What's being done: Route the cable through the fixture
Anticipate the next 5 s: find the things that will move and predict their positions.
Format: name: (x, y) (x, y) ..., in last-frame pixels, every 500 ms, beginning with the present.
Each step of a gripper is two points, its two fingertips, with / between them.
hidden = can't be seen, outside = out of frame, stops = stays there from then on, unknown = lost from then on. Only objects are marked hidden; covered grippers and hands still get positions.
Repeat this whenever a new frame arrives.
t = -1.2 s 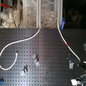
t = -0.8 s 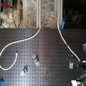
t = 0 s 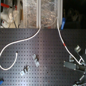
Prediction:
white cable with red band: (64, 45) (62, 44) (60, 42) (59, 42) (58, 41) (57, 40) (57, 41) (57, 42) (57, 43) (57, 44) (56, 43)
robot's right gripper: (80, 39)/(81, 38) (76, 39)/(76, 38) (72, 40)/(72, 39) (70, 41)/(70, 40) (68, 40)/(68, 39) (66, 41)/(66, 40) (66, 42)/(66, 41) (66, 42)/(66, 41) (66, 43)/(66, 42) (66, 44)/(66, 43) (65, 44)/(65, 43)

